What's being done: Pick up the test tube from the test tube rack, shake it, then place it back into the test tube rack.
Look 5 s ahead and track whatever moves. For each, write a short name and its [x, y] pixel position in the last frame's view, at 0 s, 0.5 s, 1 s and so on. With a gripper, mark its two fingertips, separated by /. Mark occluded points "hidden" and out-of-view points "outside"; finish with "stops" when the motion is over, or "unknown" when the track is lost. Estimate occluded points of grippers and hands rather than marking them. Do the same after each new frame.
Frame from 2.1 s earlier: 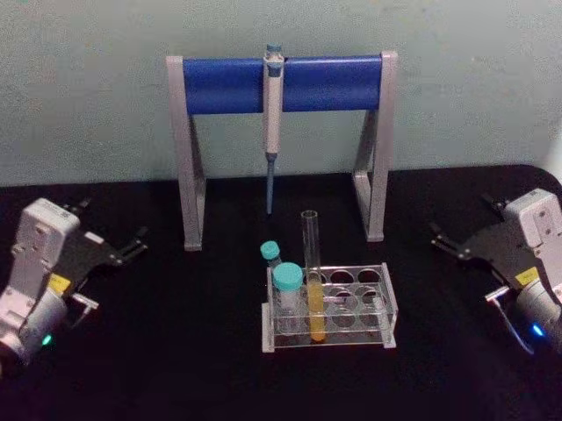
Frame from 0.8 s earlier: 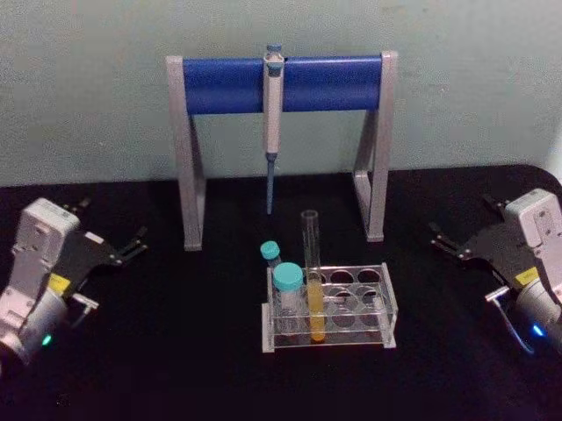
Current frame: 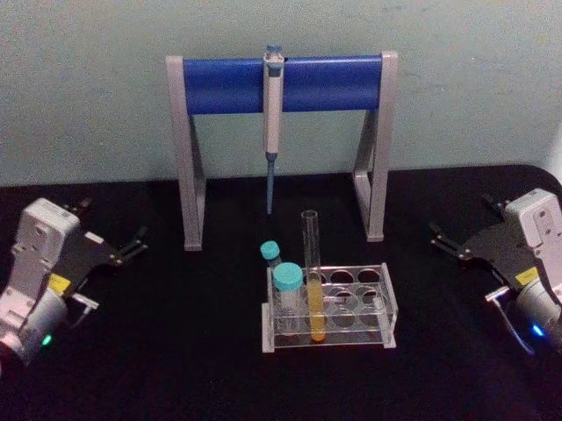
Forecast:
robot's right gripper: [436, 225]/[486, 197] [432, 234]/[482, 205] [401, 258]/[448, 229] [345, 269]/[385, 236] [306, 258]/[342, 225] [287, 257]/[322, 224] [285, 256]/[320, 224] [288, 252]/[316, 226] [297, 245]/[309, 234] [300, 243]/[308, 236] [302, 244]/[310, 235]

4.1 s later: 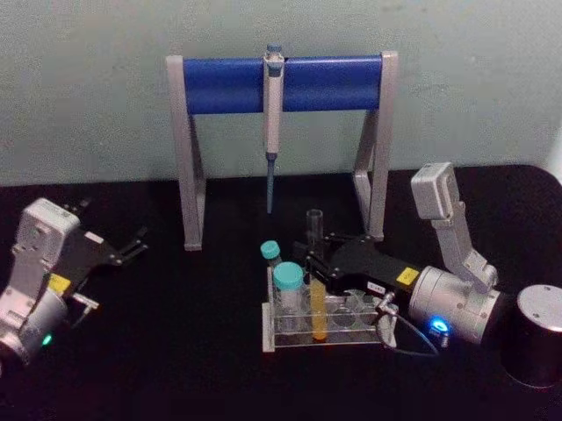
glass test tube with orange liquid: [317, 275] [318, 276] [319, 277] [322, 273] [327, 241] [337, 218] [350, 198] [343, 198] [332, 203] [343, 208] [359, 212]
robot's right gripper: [300, 243]/[308, 235] [300, 243]/[308, 236] [302, 245]/[311, 237] [307, 247]/[316, 237] [312, 212]/[321, 203] [323, 172]/[333, 164] [334, 165]/[344, 157] [349, 182]/[360, 174] [318, 180]/[328, 172] [328, 164]/[338, 156] [348, 178]/[359, 170]

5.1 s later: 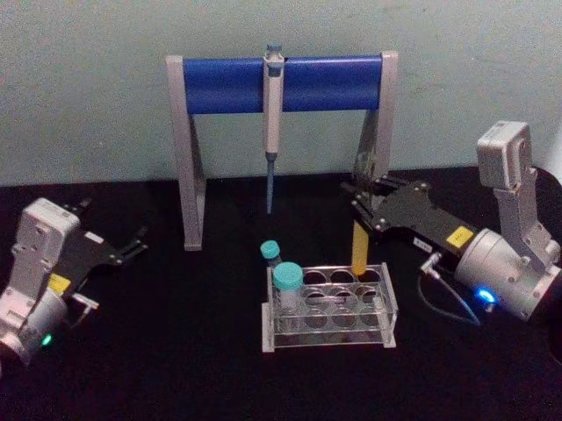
glass test tube with orange liquid: [362, 213] [359, 207] [356, 201] [353, 203] [355, 234] [334, 211] [336, 207] [338, 203] [339, 202] [333, 224] [327, 243]
robot's right gripper: [347, 186]/[357, 178] [317, 195]/[326, 186] [322, 170]/[332, 162] [349, 169]/[359, 161] [337, 205]/[347, 196] [322, 180]/[332, 172] [329, 170]/[339, 162] [330, 170]/[340, 162] [328, 171]/[338, 163] [318, 198]/[327, 188] [309, 219]/[318, 209]

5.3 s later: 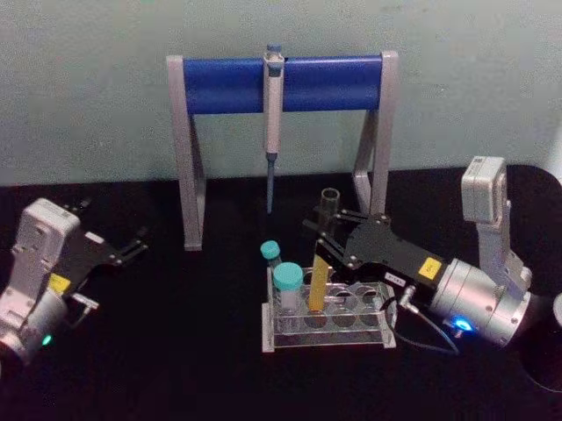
glass test tube with orange liquid: [323, 250] [321, 256] [318, 267] [318, 271] [318, 275] stops
robot's right gripper: [308, 221]/[317, 211] [306, 229]/[314, 219] [302, 239]/[311, 229] [301, 246]/[310, 237] [301, 249]/[310, 239] [299, 250]/[311, 236] [290, 260]/[318, 227] [287, 264]/[322, 225] [306, 232]/[344, 195] [387, 173]/[437, 146] [415, 226]/[467, 208]

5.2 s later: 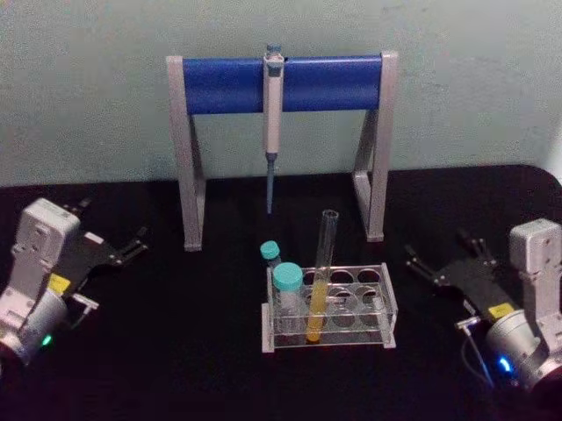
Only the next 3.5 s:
robot's right gripper: [411, 248]/[461, 232] [400, 271]/[448, 256] [393, 277]/[439, 260] stops

